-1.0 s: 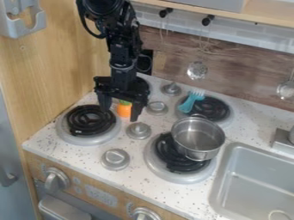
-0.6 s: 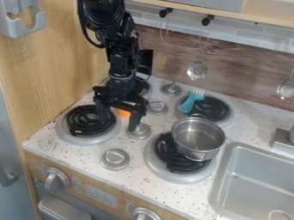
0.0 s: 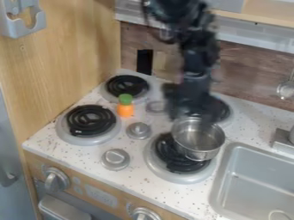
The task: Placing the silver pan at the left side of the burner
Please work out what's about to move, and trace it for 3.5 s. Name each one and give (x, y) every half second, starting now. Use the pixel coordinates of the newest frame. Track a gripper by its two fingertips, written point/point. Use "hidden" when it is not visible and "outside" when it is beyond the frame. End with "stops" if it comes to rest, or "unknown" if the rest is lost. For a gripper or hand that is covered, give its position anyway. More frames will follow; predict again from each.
silver pan: (198, 138) (198, 138) (200, 140) (166, 130) (131, 120) (101, 112) (86, 109) (74, 107)
black robot gripper: (174, 120)/(204, 132) (203, 136)/(232, 151) (211, 152)/(228, 167) (180, 142)/(193, 152) (149, 131)/(157, 136) (121, 123)/(125, 124) (105, 120)/(109, 122) (92, 118)/(96, 120)

